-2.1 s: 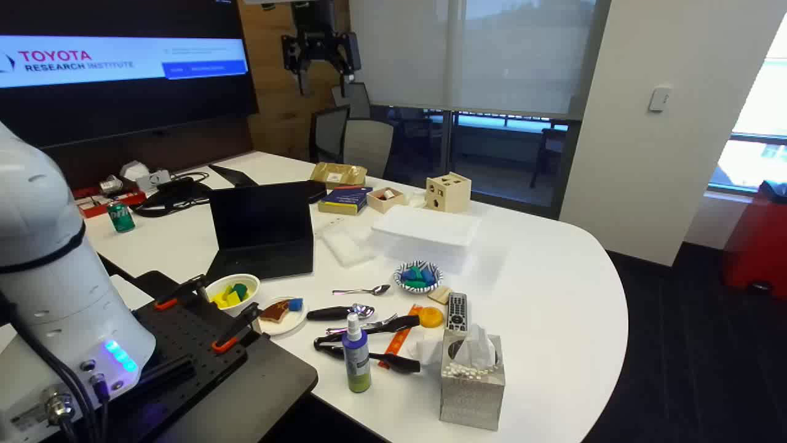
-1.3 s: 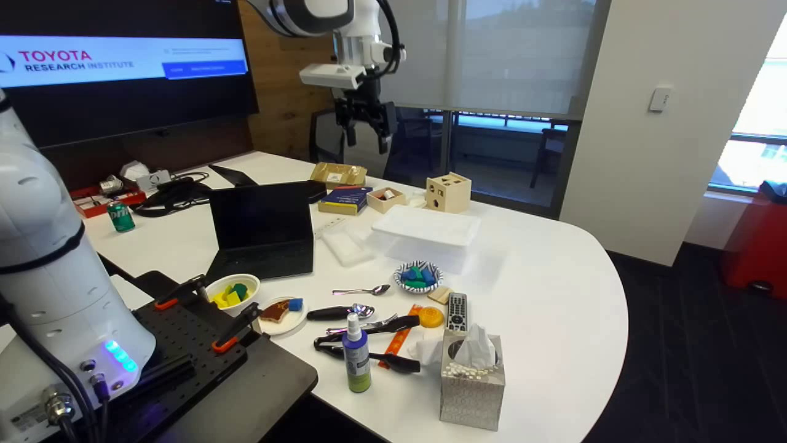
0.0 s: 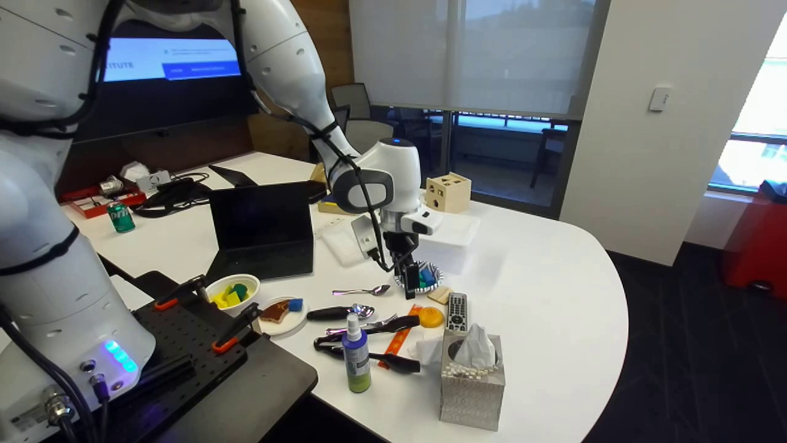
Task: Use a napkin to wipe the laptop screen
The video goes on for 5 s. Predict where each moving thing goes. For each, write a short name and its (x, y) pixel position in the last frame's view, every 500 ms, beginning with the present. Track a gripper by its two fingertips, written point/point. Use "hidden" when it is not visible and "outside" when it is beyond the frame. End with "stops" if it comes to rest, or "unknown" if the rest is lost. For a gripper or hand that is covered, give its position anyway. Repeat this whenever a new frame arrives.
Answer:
white paper napkin: (433, 351) (433, 351) (433, 351) (433, 351) (433, 351) (433, 351) (436, 346) (436, 333) (412, 294) (362, 250) (301, 212)
gripper: (412, 296)/(400, 275) (416, 321)/(409, 296) (419, 335)/(415, 309) (420, 355)/(421, 327) (435, 345)/(434, 319) (437, 351)/(436, 333) (439, 339)/(439, 337) (433, 327)/(433, 327) (410, 279)/(410, 279) (353, 214)/(352, 214) (292, 192)/(292, 192)

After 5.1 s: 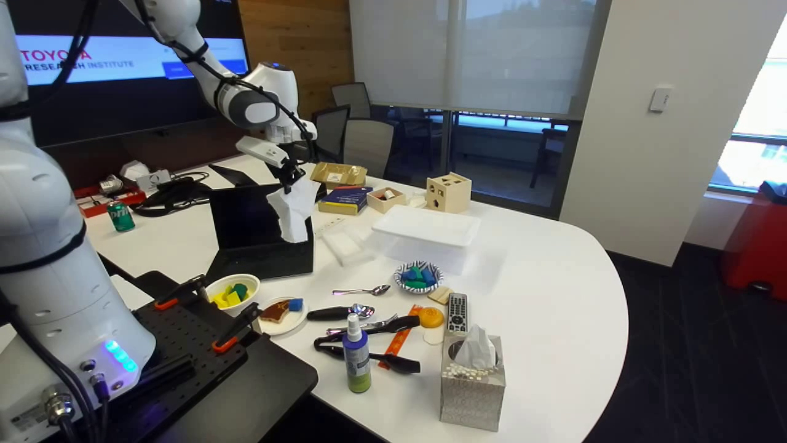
white paper napkin: (293, 207) (284, 207) (267, 214) (254, 218) (242, 222) (231, 225) (247, 225) (263, 224) (278, 223) (289, 219) (294, 216)
gripper: (289, 192)/(288, 192) (289, 191)/(288, 191) (261, 198)/(260, 198) (256, 206)/(255, 206) (242, 207)/(242, 207) (218, 209)/(218, 209) (231, 208)/(231, 208) (259, 208)/(259, 208) (282, 207)/(282, 207) (293, 202)/(293, 202) (294, 195)/(293, 195)

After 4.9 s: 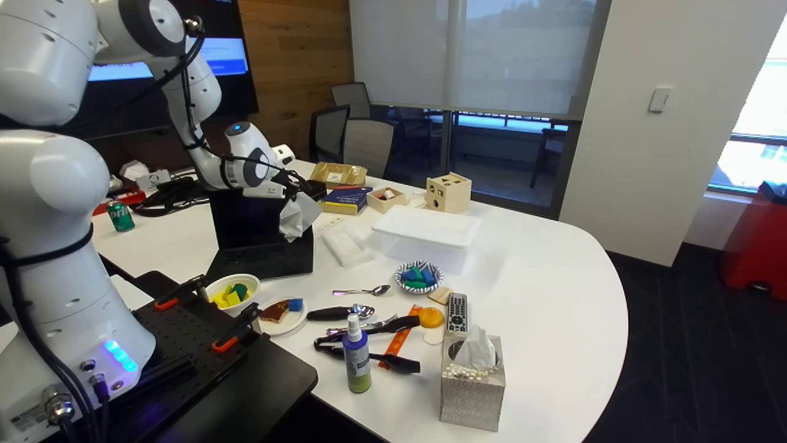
white paper napkin: (298, 217) (285, 213) (273, 209) (257, 208) (227, 218) (216, 226) (238, 225) (259, 223) (277, 222) (285, 224) (289, 227)
gripper: (295, 198)/(294, 198) (287, 188)/(286, 188) (269, 186)/(268, 186) (247, 188)/(247, 188) (213, 197)/(213, 197) (204, 207)/(203, 207) (239, 206)/(239, 206) (259, 203)/(259, 203) (278, 201)/(278, 201) (291, 205)/(291, 205) (297, 208)/(296, 208)

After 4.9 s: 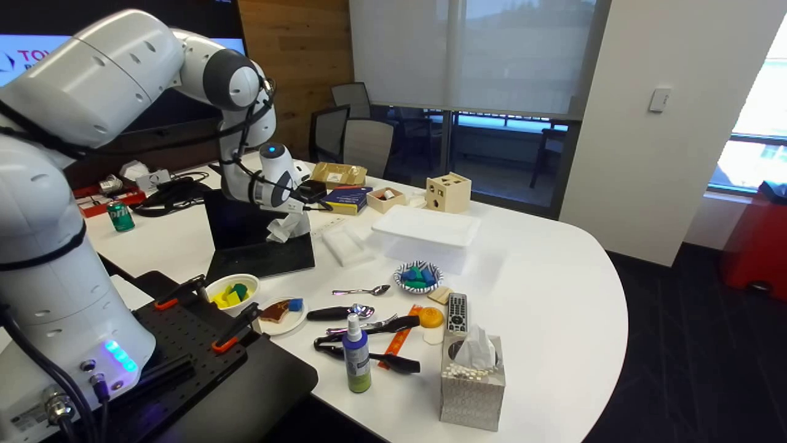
white paper napkin: (289, 226) (289, 228) (280, 228) (263, 227) (247, 231) (232, 235) (229, 236) (264, 230) (301, 232) (329, 233) (366, 249)
gripper: (296, 207)/(296, 207) (295, 212)/(295, 212) (281, 216)/(281, 216) (249, 217)/(248, 217) (220, 222)/(220, 222) (211, 226)/(211, 226) (209, 216)/(208, 216) (258, 203)/(258, 203) (307, 210)/(307, 210) (330, 215)/(330, 215) (371, 230)/(371, 230)

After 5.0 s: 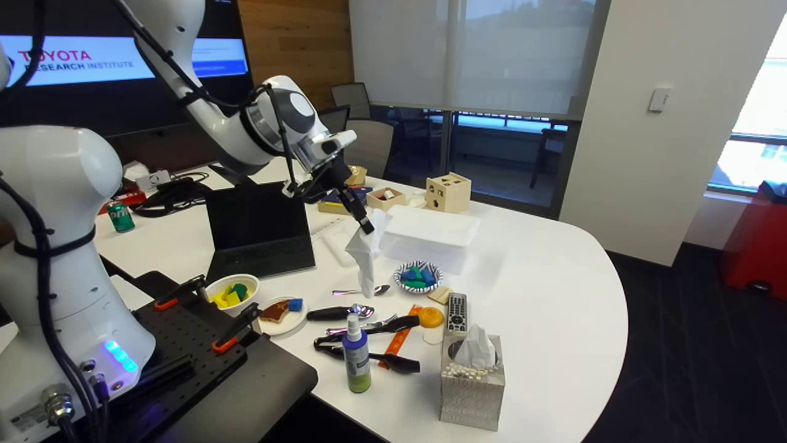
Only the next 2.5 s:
white paper napkin: (366, 249) (396, 252) (405, 244) (400, 252) (430, 279) (443, 297)
gripper: (371, 230)/(371, 230) (397, 228)/(397, 228) (406, 220)/(406, 220) (410, 230)/(410, 230) (446, 263)/(446, 263) (449, 280)/(443, 272)

